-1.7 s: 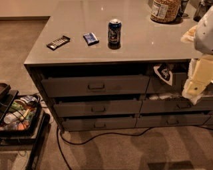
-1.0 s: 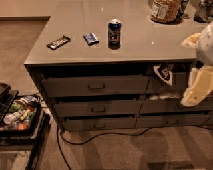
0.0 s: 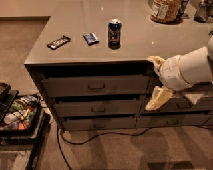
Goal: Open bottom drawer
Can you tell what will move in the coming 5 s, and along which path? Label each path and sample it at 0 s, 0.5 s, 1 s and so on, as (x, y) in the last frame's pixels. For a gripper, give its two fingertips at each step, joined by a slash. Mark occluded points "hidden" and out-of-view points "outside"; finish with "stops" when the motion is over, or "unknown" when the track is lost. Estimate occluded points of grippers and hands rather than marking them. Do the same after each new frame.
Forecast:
robot gripper: (148, 59)/(147, 109) (145, 63)/(143, 111) (141, 73)/(137, 117) (137, 86)/(130, 125) (135, 90)/(127, 128) (128, 100)/(124, 138) (123, 108)/(123, 146) (120, 113)/(122, 150) (120, 113)/(124, 148) (119, 113)/(124, 145) (118, 113)/(123, 143)

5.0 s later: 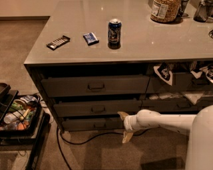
robot gripper: (118, 113)/(123, 143) (118, 112)/(123, 142) (118, 112)/(123, 140) (120, 112)/(125, 140) (122, 112)/(127, 139) (123, 114)/(128, 140) (124, 117)/(129, 144) (124, 120)/(129, 146) (123, 120)/(129, 146) (121, 120)/(126, 145) (119, 120)/(123, 145)

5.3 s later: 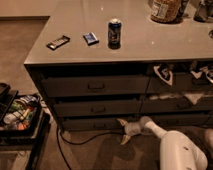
robot gripper: (117, 120)/(121, 144) (116, 118)/(121, 142) (115, 118)/(120, 142) (115, 117)/(119, 140) (115, 116)/(118, 138) (116, 115)/(117, 137) (116, 115)/(116, 136) (116, 115)/(116, 135) (115, 115)/(115, 134) (113, 116)/(114, 131) (113, 117)/(113, 127)

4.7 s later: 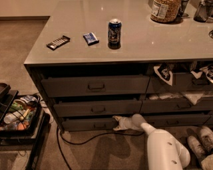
robot gripper: (113, 117)/(113, 129) (113, 117)/(113, 126) stops

